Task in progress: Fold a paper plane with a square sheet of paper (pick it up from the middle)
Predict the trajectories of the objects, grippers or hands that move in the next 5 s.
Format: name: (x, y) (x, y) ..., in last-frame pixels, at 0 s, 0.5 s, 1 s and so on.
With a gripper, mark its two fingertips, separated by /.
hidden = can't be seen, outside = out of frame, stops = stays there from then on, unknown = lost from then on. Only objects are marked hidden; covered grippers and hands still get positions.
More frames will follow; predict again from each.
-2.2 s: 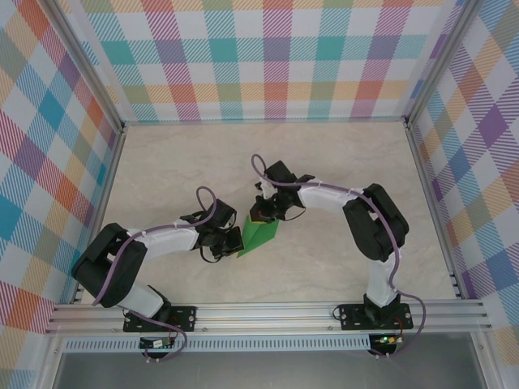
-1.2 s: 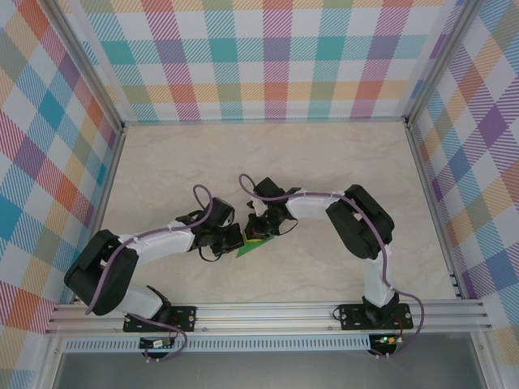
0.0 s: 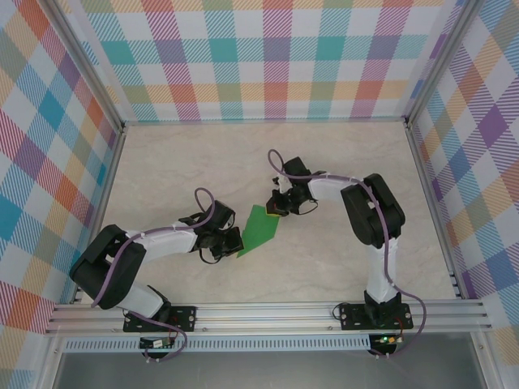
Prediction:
green folded paper: (259, 229) (257, 230) (256, 231) (256, 231) (256, 230) (250, 214) (243, 194) (247, 197) (230, 199) (205, 210) (219, 216)
robot's left gripper: (240, 250)/(240, 250) (236, 250)/(243, 247) (224, 231)/(249, 220) (212, 231)/(236, 216) (210, 231)/(230, 213) (225, 225)/(240, 206) (235, 214)/(244, 199) (238, 204)/(240, 201) (224, 203)/(225, 203) (198, 209)/(198, 209) (227, 218)/(239, 219)
robot's right gripper: (268, 213)/(268, 213) (279, 197)/(285, 199) (257, 215)/(270, 221) (250, 221)/(259, 227) (250, 227)/(252, 229) (250, 201)/(251, 201) (242, 191)/(243, 192) (242, 194)/(243, 196) (253, 193)/(264, 203) (278, 201)/(300, 210) (290, 207)/(312, 216)

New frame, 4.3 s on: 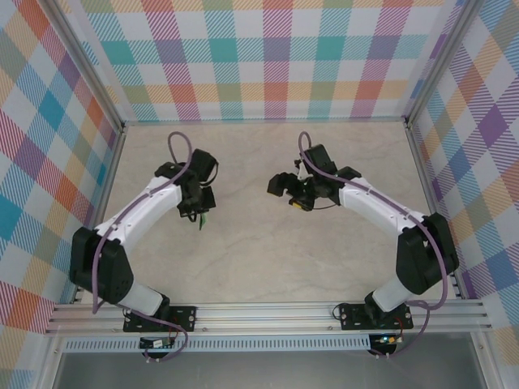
green folded paper: (201, 206) (211, 216) (230, 216) (230, 216) (233, 220) (242, 225) (247, 229) (248, 228) (249, 228) stops
robot's left gripper: (201, 209)/(202, 209) (211, 215)/(216, 216) (234, 210)/(253, 204) (186, 219)/(207, 203) (180, 229)/(200, 211) (185, 235)/(206, 217) (191, 241)/(211, 221) (201, 243)/(219, 223) (220, 242)/(232, 229) (234, 244)/(241, 236) (239, 237)/(245, 231)
robot's right gripper: (269, 192)/(288, 202) (287, 205)/(308, 214) (279, 216)/(298, 222) (225, 228)/(236, 228) (230, 233)/(240, 231) (248, 240)/(258, 235) (244, 230)/(254, 228) (250, 232)/(259, 231) (252, 231)/(260, 232) (255, 228)/(262, 230) (256, 227)/(263, 230)

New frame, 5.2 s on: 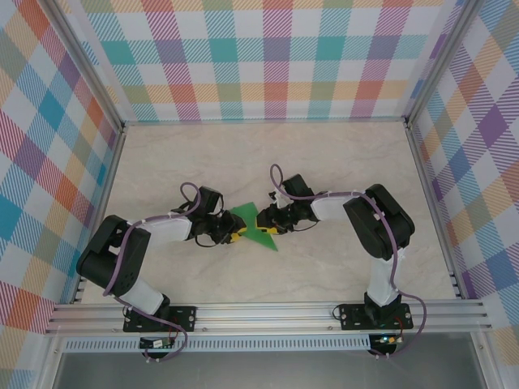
robot's left gripper: (242, 234)/(246, 229) (248, 227)/(248, 227) (249, 227)/(249, 227) (248, 227)/(248, 227) (248, 227)/(248, 227) (242, 225)/(247, 219) (223, 224)/(232, 212) (239, 228)/(243, 223) (245, 228)/(247, 225) (246, 232)/(249, 229) (247, 234)/(249, 232)
robot's right gripper: (256, 226)/(263, 229) (259, 218)/(270, 220) (257, 242)/(268, 233) (255, 238)/(263, 228) (256, 236)/(260, 230) (256, 234)/(258, 232) (258, 235)/(259, 234) (255, 234)/(256, 234) (254, 239)/(255, 239) stops

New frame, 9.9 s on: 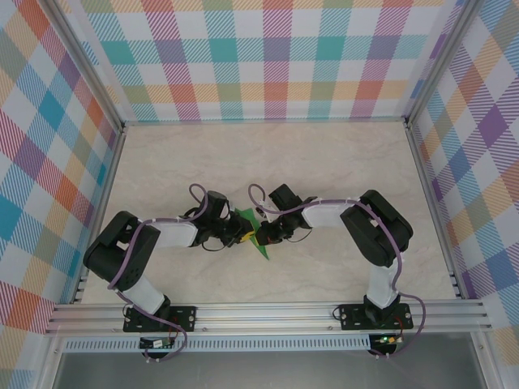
robot's left gripper: (253, 233)/(255, 232) (251, 234)/(253, 233) (251, 234)/(252, 233) (249, 235)/(251, 234) (249, 235)/(251, 234) (250, 235)/(251, 234) (249, 235)/(251, 234) (237, 220)/(243, 216) (235, 223)/(238, 220) (250, 235)/(250, 235) (254, 233)/(255, 233)

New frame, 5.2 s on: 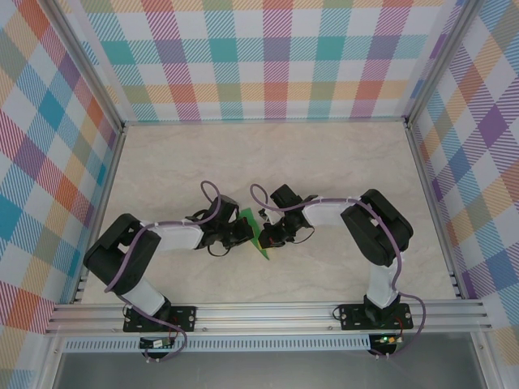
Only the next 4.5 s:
robot's right gripper: (260, 248)/(261, 248) (261, 241)/(265, 240) (258, 244)/(258, 244) (260, 250)/(260, 250) (259, 249)/(260, 249) (261, 255)/(262, 255) (266, 260)/(266, 260) (265, 252)/(266, 252) (260, 247)/(260, 247) (268, 259)/(268, 259)

